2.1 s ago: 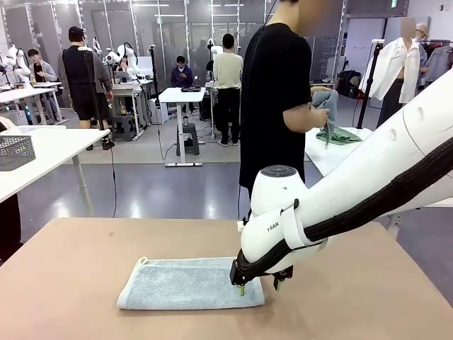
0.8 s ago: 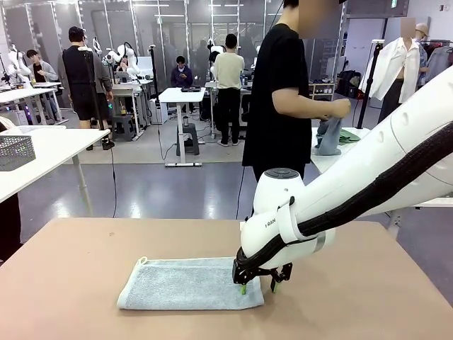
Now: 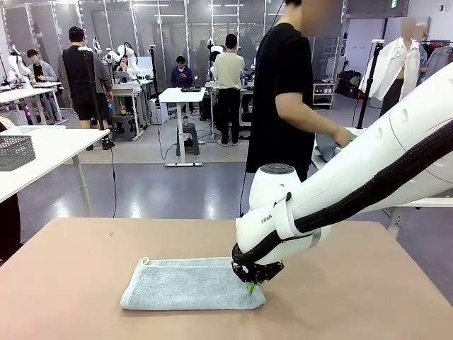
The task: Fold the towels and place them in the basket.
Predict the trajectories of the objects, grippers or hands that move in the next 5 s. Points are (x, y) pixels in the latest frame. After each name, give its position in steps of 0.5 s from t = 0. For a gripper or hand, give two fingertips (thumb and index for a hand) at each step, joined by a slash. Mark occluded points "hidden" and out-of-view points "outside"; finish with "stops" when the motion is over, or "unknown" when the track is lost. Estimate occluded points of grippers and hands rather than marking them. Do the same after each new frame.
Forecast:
light blue towel: (195, 285) (202, 285) (258, 285) (249, 285) (241, 288) (239, 288) stops
gray-blue towel: (330, 147) (356, 119) (361, 132) hidden hidden hidden hidden hidden hidden hidden hidden
hand on the left: (352, 137)/(350, 144) (380, 100)/(382, 105) (362, 119)/(365, 125) outside outside outside outside outside outside outside outside
hand on the right: outside (348, 89)/(352, 93) (334, 105)/(338, 108) outside outside outside outside outside outside outside outside
robot's right gripper: (255, 290)/(251, 290) (259, 286)/(257, 286) (308, 254)/(306, 255) (279, 244)/(277, 245) (245, 261)/(243, 262) (233, 270)/(225, 273) (232, 269)/(215, 276) (239, 262)/(208, 273) stops

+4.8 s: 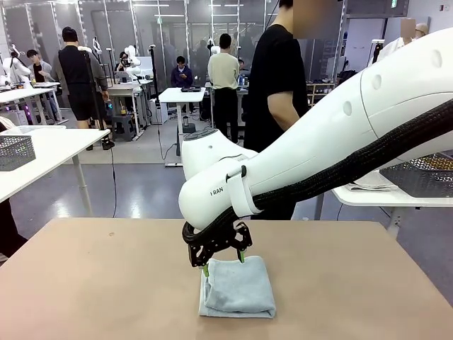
gray-blue towel: hidden hidden hidden hidden (330, 150) (329, 149) (326, 149) hidden hidden (362, 176) (362, 175)
hand on the left: outside outside outside outside (324, 149)/(320, 157) (335, 146)/(330, 155) (338, 148)/(333, 157) outside outside outside outside
robot's right gripper: (239, 262)/(207, 273) (238, 261)/(205, 271) (269, 250)/(230, 250) (309, 265)/(274, 250) (309, 269)/(281, 249) (290, 293)/(266, 273) (276, 294)/(254, 275) (265, 289)/(248, 274) (258, 289)/(246, 279) (252, 285)/(251, 284) (252, 286)/(251, 284)

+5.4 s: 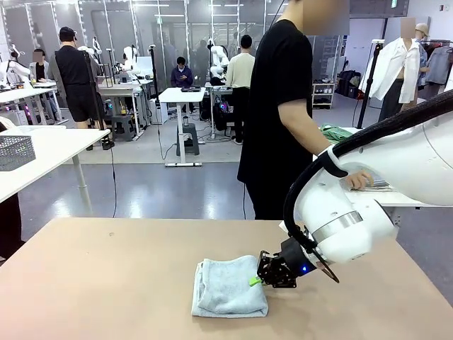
light blue towel: (230, 288) (260, 285) (324, 282) (370, 284) (379, 289) stops
green towel: (338, 135) (338, 135) (338, 135) (338, 135) (338, 135) (338, 135) (338, 135) (338, 135) (335, 131) (284, 143) (201, 166)
hand on the left: (363, 181)/(373, 183) (307, 191)/(301, 198) (279, 187)/(283, 193) (298, 190)/(301, 194) (292, 202)/(294, 205) (280, 197)/(284, 201) (271, 185)/(274, 190) (267, 173)/(270, 178) (246, 171)/(252, 176) (225, 155)/(228, 163) (210, 126)/(206, 139)
hand on the right: outside outside outside outside outside (315, 119)/(321, 118) (318, 122)/(324, 121) (324, 126)/(331, 126) (326, 116)/(333, 116) (284, 113)/(287, 114) (212, 119)/(211, 124)
robot's right gripper: (252, 286)/(251, 284) (283, 277)/(282, 276) (350, 270)/(348, 269) (399, 276)/(395, 274) (423, 281)/(392, 269) (422, 274)/(392, 264) (423, 274)/(392, 263) (423, 274)/(392, 263) (424, 269)/(393, 259) outside/(428, 200) outside

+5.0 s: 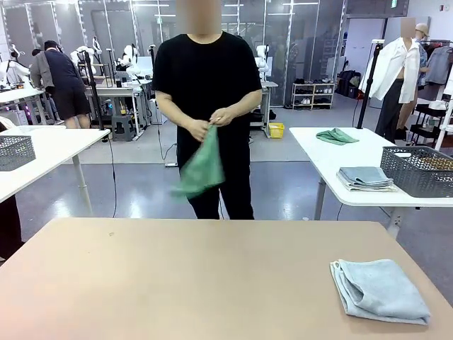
green towel: (201, 166) (183, 174) (188, 209) (196, 180) (188, 273) (199, 284) (199, 276) stops
hand on the left: (210, 126)/(206, 139) (185, 149)/(182, 159) (157, 181)/(156, 188) (139, 149)/(144, 164) (132, 200)/(132, 215) (179, 224)/(177, 237) (229, 198)/(228, 209) (302, 177)/(299, 188) (264, 206)/(268, 213) (274, 194)/(279, 200) outside
hand on the right: (212, 119)/(211, 124) (200, 141)/(203, 146) (218, 182)/(219, 191) (250, 154)/(249, 170) (258, 198)/(264, 212) (271, 223)/(276, 231) (297, 193)/(302, 202) outside outside outside (300, 131)/(306, 131)
robot's left gripper: outside outside outside outside outside outside outside outside outside (37, 267)/(33, 220) (66, 276)/(63, 233)
robot's right gripper: outside outside outside outside outside outside outside outside (396, 152)/(391, 178) (306, 233)/(307, 271) (289, 258)/(291, 295)

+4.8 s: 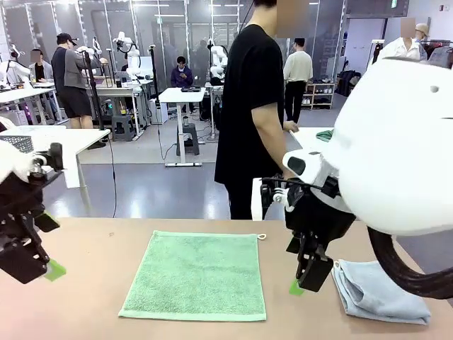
green towel: (338, 137) (338, 137) hidden (327, 135) (322, 138) (319, 139) (319, 141) (319, 140) (320, 143) (321, 148) (355, 123)
hand on the left: (291, 178)/(295, 184) outside outside (336, 115)/(338, 121) (335, 112)/(338, 119) (333, 118)/(335, 127) (339, 118)/(338, 126) (339, 121)/(338, 129) (337, 128)/(334, 136) (335, 133)/(331, 143) (375, 103)/(378, 108)
hand on the right: (292, 130)/(298, 131) (308, 132)/(315, 130) (317, 130)/(324, 128) (322, 113)/(328, 114) (317, 110)/(323, 112) (316, 111)/(321, 113) outside (318, 107)/(326, 110) (316, 114)/(323, 117) (311, 117)/(316, 120) (350, 88)/(355, 92)
robot's left gripper: (58, 274)/(56, 230) (67, 275)/(64, 233) (75, 278)/(75, 236) (94, 299)/(103, 258) (113, 312)/(126, 275) (114, 326)/(128, 290) (120, 327)/(133, 291) (120, 327)/(133, 291) (122, 334)/(135, 300) (126, 336)/(139, 302) (129, 336)/(141, 302)
robot's right gripper: (292, 253)/(294, 291) (289, 258)/(291, 294) (284, 267)/(285, 303) (267, 290)/(270, 328) (260, 308)/outside (258, 311)/outside (261, 309)/outside stops

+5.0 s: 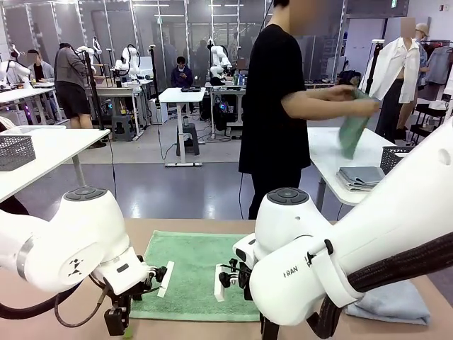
green towel: (199, 276) (199, 276) (199, 276) (199, 277) (199, 279) (198, 278) (198, 269) (197, 264) (196, 258) stops
green towel: (355, 123) (360, 134) (347, 147) (335, 154) (331, 154) (334, 152) (338, 152) (333, 151) hidden hidden hidden
hand on the left: (375, 103)/(378, 108) (357, 120)/(359, 127) (337, 142)/(335, 151) (321, 155)/(318, 166) (327, 148)/(323, 158) (352, 142)/(350, 149) (362, 146)/(359, 152) outside outside outside outside
hand on the right: (350, 88)/(355, 92) (333, 106)/(337, 110) outside outside outside outside outside outside outside outside outside
robot's left gripper: (129, 336)/(141, 302) (130, 335)/(142, 302) (137, 326)/(141, 313) (139, 319)/(143, 307) (141, 316)/(142, 314) (140, 307)/(140, 306) (143, 282)/(143, 281) (151, 252)/(151, 251) (153, 236)/(153, 235) (155, 239)/(155, 238) (157, 238)/(157, 238)
robot's right gripper: (262, 308)/outside (262, 309)/outside (261, 322)/(261, 324) (260, 317)/(260, 321) (261, 317)/(261, 320) (262, 299)/(263, 301) (261, 281)/(261, 283) (257, 257)/(257, 258) (251, 244)/(251, 245) (252, 236)/(252, 237) (251, 234)/(250, 235)

